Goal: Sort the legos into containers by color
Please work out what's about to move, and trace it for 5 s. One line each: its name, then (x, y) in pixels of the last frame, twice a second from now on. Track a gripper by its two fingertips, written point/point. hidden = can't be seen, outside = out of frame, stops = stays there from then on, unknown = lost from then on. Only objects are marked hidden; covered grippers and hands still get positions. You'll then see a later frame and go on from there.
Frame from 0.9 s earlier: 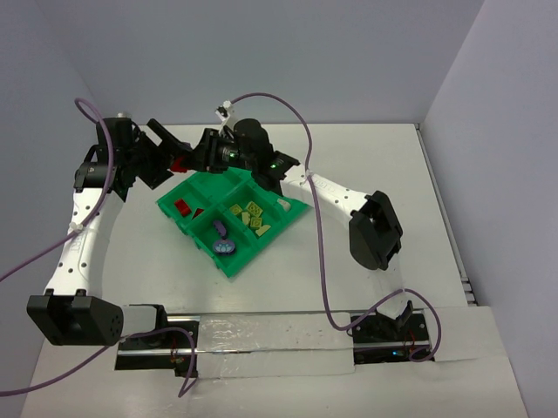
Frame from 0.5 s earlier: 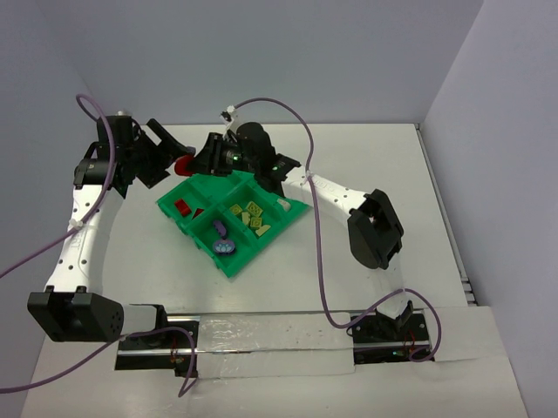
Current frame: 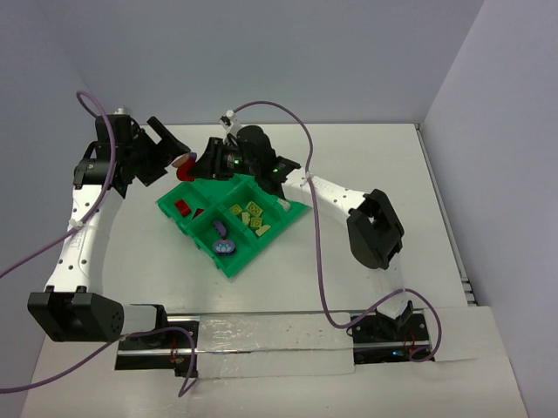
red round lego piece: (187, 171) (198, 189) (224, 199) (238, 202) (236, 201) (235, 200) (235, 200) (240, 205) (253, 181) (255, 172) (235, 170)
purple lego brick with orange side: (183, 160) (191, 180) (214, 192) (226, 196) (225, 194) (225, 193) (225, 193) (211, 188) (206, 208) (212, 227) (216, 240)
robot's left gripper: (166, 169)/(187, 149) (167, 165)/(190, 150) (193, 173)/(209, 166) (214, 188)/(220, 184) (222, 197)/(225, 193) (225, 198)/(227, 196) (226, 199)/(227, 198) (208, 192)/(209, 190) (204, 217)/(209, 213) (204, 228)/(215, 219) (191, 207)/(209, 196)
robot's right gripper: (188, 172)/(195, 173) (197, 190)/(202, 188) (237, 200)/(240, 200) (242, 202)/(243, 201) (239, 200)/(241, 199) (239, 200)/(240, 199) (239, 200)/(240, 200) (242, 208)/(244, 208) (259, 184)/(265, 182) (258, 173)/(264, 172) (240, 170)/(246, 168)

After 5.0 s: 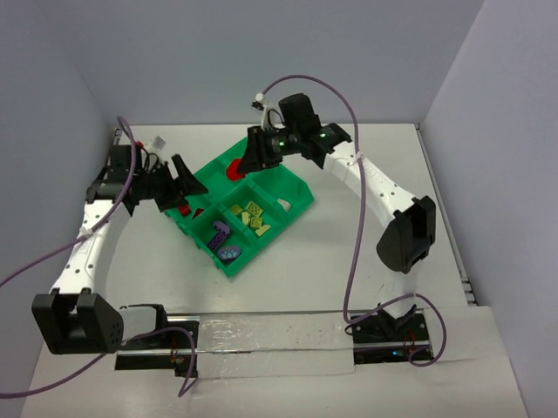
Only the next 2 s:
red round lego piece: (235, 170) (206, 192) (194, 184) (184, 196) (180, 201)
robot's left gripper: (188, 201)/(206, 190) (140, 177)/(161, 158) (143, 182)/(163, 163) (142, 183)/(163, 164) (138, 187)/(160, 168)
robot's right gripper: (237, 172)/(244, 170) (206, 193)/(213, 191) (190, 185)/(200, 183) (190, 191)/(206, 187) (269, 147)/(297, 147)

